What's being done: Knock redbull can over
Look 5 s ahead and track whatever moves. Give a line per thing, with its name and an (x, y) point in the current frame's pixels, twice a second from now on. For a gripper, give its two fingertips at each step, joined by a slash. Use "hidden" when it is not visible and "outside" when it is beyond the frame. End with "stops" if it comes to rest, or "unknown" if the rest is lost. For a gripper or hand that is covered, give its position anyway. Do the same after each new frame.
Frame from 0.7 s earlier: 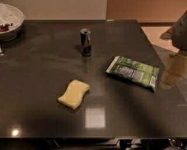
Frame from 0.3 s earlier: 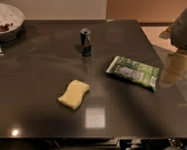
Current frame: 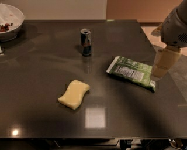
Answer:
robot gripper: (154, 78)/(152, 33) (138, 70)/(139, 31) (124, 62)/(127, 30) (112, 55)/(118, 28) (103, 50)/(110, 26) (95, 50)/(103, 27) (88, 50)/(96, 28) (85, 48)/(91, 30) (83, 45)/(86, 36) (84, 44)/(87, 36) (86, 45)/(89, 37)

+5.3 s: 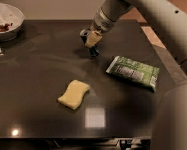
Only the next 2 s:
blue and silver Red Bull can: (90, 43) (91, 46) (93, 50) (94, 54) (94, 61)
robot gripper: (87, 46)/(90, 37) (90, 50)/(91, 41) (93, 54)/(93, 45) (95, 58)/(93, 47) (99, 68)/(90, 48)

